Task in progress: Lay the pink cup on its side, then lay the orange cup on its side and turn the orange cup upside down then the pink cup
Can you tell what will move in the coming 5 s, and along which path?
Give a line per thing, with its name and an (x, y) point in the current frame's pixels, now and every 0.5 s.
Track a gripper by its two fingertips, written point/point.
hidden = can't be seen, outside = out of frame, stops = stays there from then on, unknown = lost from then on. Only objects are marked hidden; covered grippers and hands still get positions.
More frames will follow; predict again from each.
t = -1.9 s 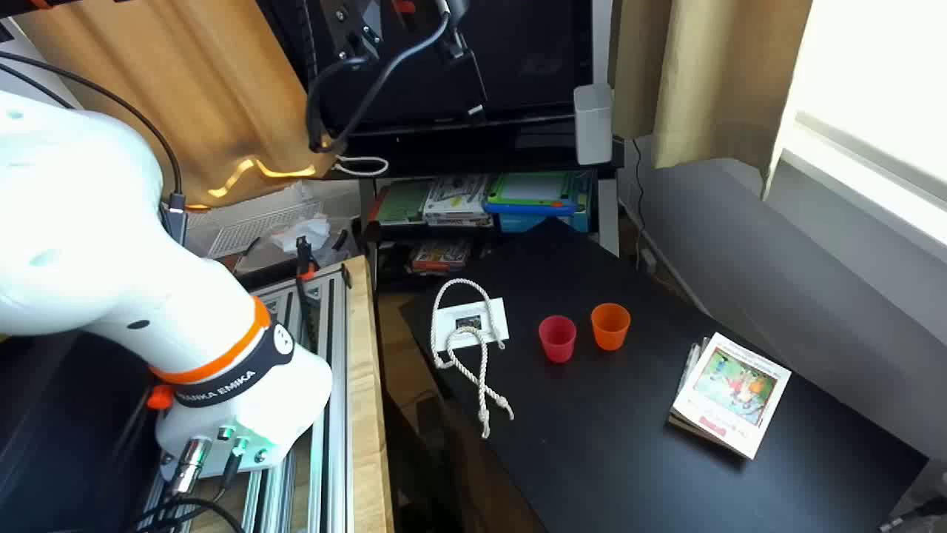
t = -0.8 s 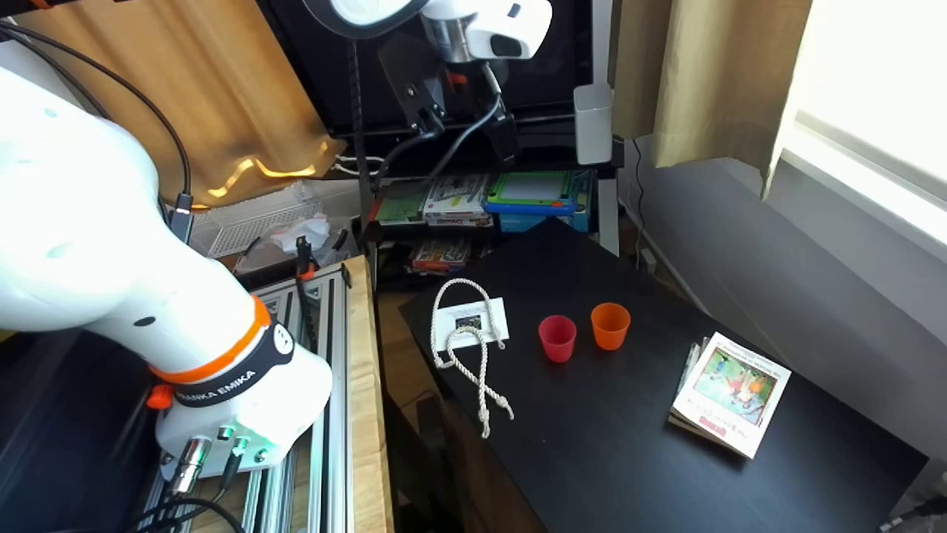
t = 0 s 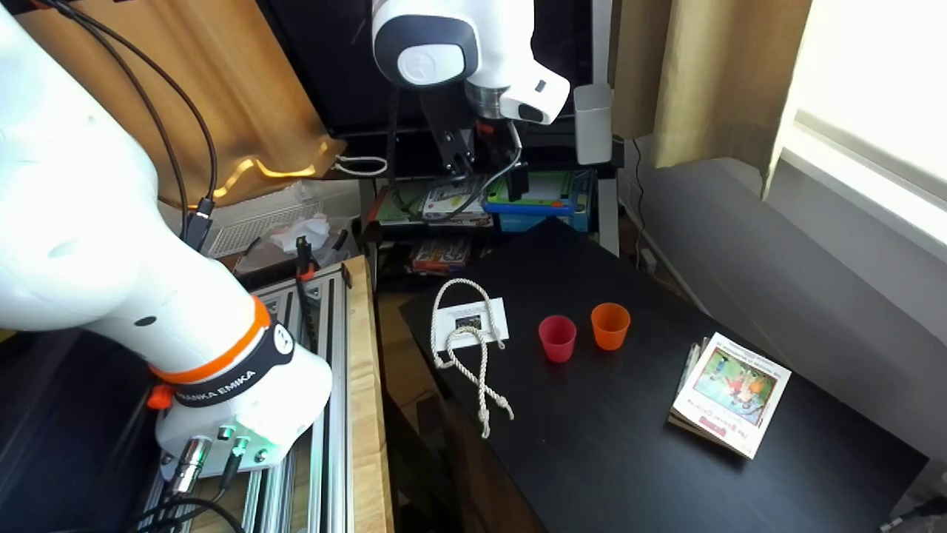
gripper: (515, 198)/(498, 162) (502, 241)/(486, 209) (510, 287)/(493, 259) (528, 306)/(508, 280) (529, 323)/(514, 297) (548, 346)/(537, 320) (559, 356)/(550, 330) (561, 361)/(556, 342) (562, 355)/(560, 348) stops

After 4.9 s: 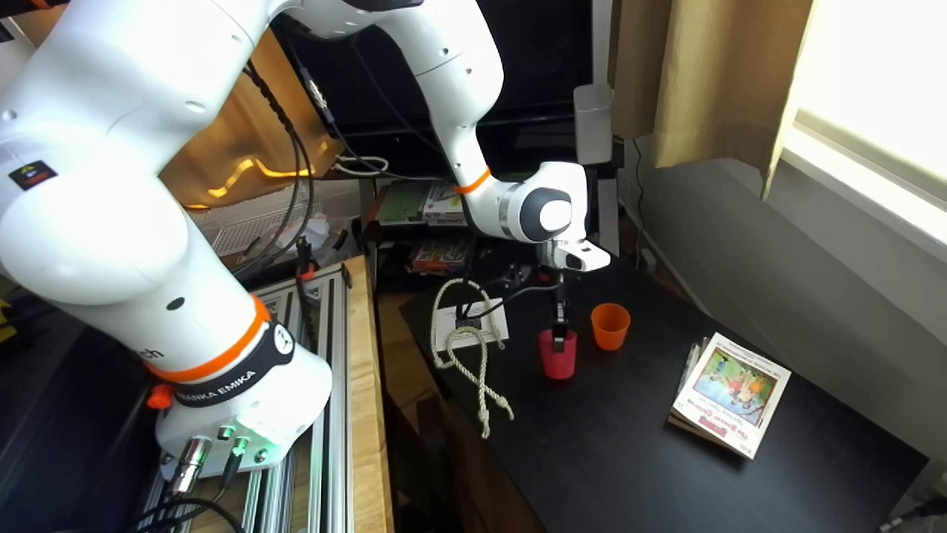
pink cup: (558, 354) (559, 347) (567, 345) (575, 343) stops
gripper: (559, 350)/(559, 349) (562, 348)/(561, 342) (566, 348)/(561, 333) (568, 345)/(564, 329) (570, 335)/(566, 318) (581, 315)/(577, 295) (593, 324)/(590, 300) (607, 339)/(602, 313) (623, 350)/(615, 323) (623, 349)/(615, 322) (622, 344)/(618, 333)

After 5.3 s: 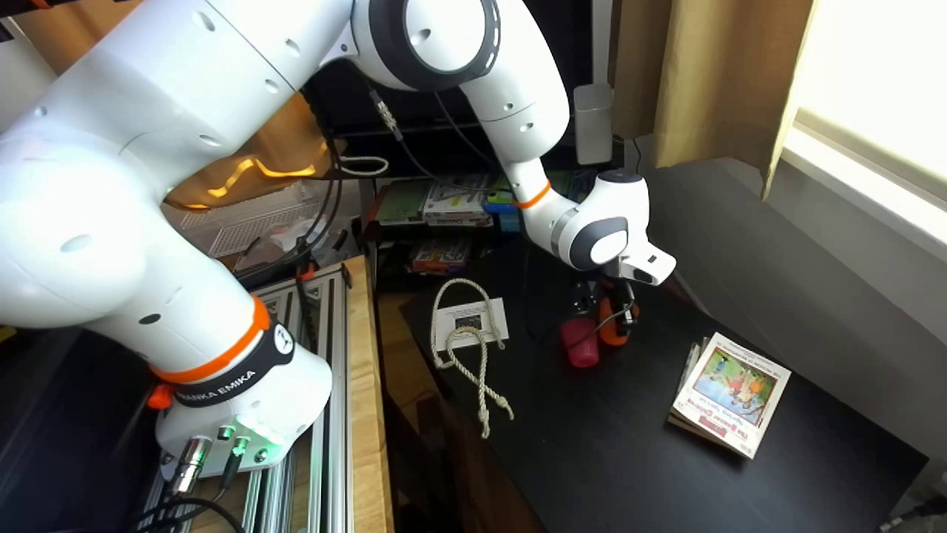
pink cup: (579, 342) (565, 352) (559, 354) (569, 349) stops
orange cup: (616, 321) (602, 332) (601, 337) (604, 340) stops
gripper: (622, 334)/(622, 332) (611, 342)/(610, 340) (610, 344)/(609, 343) (617, 345)/(615, 344) (622, 344)/(613, 341) (628, 340)/(608, 333) (631, 341)/(611, 333) (638, 332)/(618, 323) (632, 325)/(620, 309) (625, 324)/(624, 303) (612, 334)/(628, 312)

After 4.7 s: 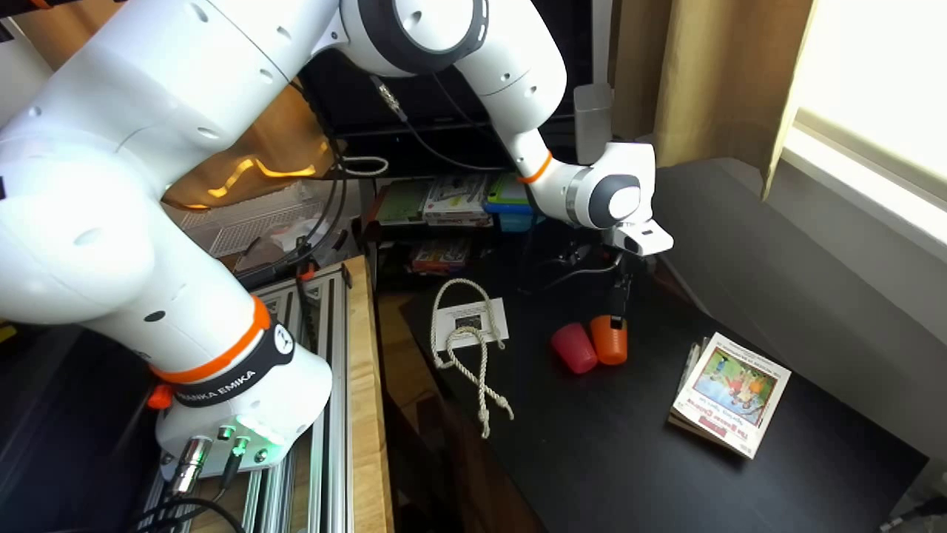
orange cup: (610, 339) (609, 339) (608, 339) (608, 339) (608, 339) (608, 339) (610, 339) (611, 339) (614, 339) (625, 338) (635, 338)
gripper: (619, 327)/(624, 305) (607, 342)/(629, 320) (605, 352)/(632, 331) (608, 349)/(641, 332) (604, 348)/(639, 335) (600, 351)/(636, 341) (600, 352)/(635, 342) (602, 356)/(638, 345) (606, 359)/(640, 350) (613, 361)/(639, 353) (632, 357)/(659, 349)

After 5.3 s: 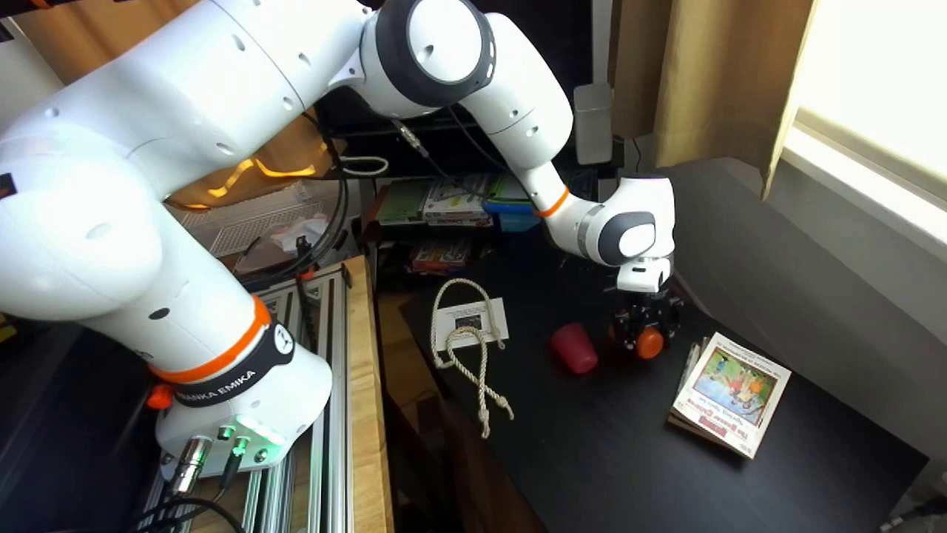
orange cup: (642, 338) (653, 342) (664, 347) (673, 347) (673, 351) (675, 353) (672, 358) (658, 357) (645, 355) stops
gripper: (636, 356)/(664, 347) (650, 365)/(678, 356) (663, 368)/(691, 357) (675, 365)/(704, 352) (677, 367)/(704, 352) (683, 367)/(707, 349) (685, 375)/(709, 358) (682, 378)/(709, 357) (677, 372)/(710, 349) (672, 362)/(708, 343) (663, 344)/(699, 331)

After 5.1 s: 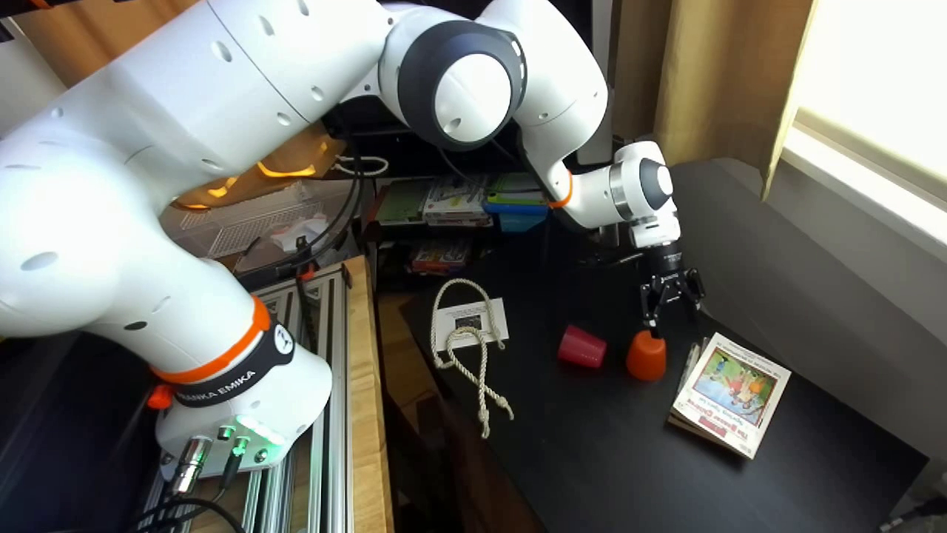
pink cup: (582, 348) (581, 349) (580, 349) (580, 350) (580, 351) (580, 351) (580, 351) (581, 349) (585, 331) (596, 319) (607, 317)
gripper: (663, 338)/(696, 324) (642, 331)/(669, 313) (606, 339)/(627, 317) (587, 353)/(602, 327) (582, 357)/(597, 332) (591, 369)/(604, 341) (595, 372)/(606, 342) (597, 370)/(604, 348) (599, 352)/(607, 332) (611, 331)/(625, 315) (618, 332)/(637, 321)

